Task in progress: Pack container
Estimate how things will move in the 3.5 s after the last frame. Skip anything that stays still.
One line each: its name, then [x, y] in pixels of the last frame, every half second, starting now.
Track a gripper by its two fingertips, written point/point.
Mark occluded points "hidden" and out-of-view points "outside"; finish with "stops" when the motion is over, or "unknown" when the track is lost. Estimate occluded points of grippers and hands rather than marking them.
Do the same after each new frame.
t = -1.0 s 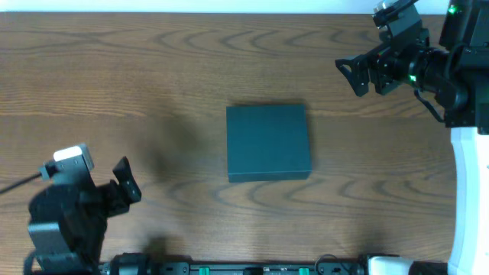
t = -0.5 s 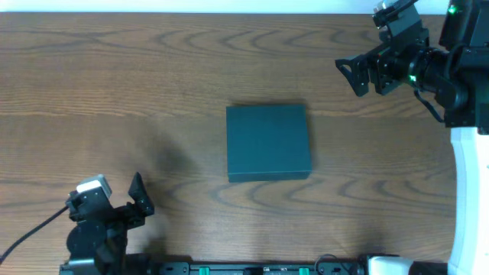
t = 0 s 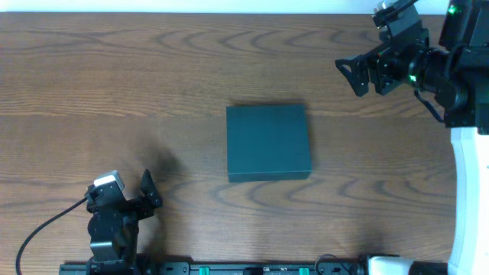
robot's right gripper: [337, 62]/[378, 37] [337, 62]/[378, 37] [337, 62]/[378, 37] [351, 89]/[402, 51] [338, 181]/[383, 151] [326, 191]/[364, 178] [327, 193]/[364, 182] [327, 192]/[364, 182]

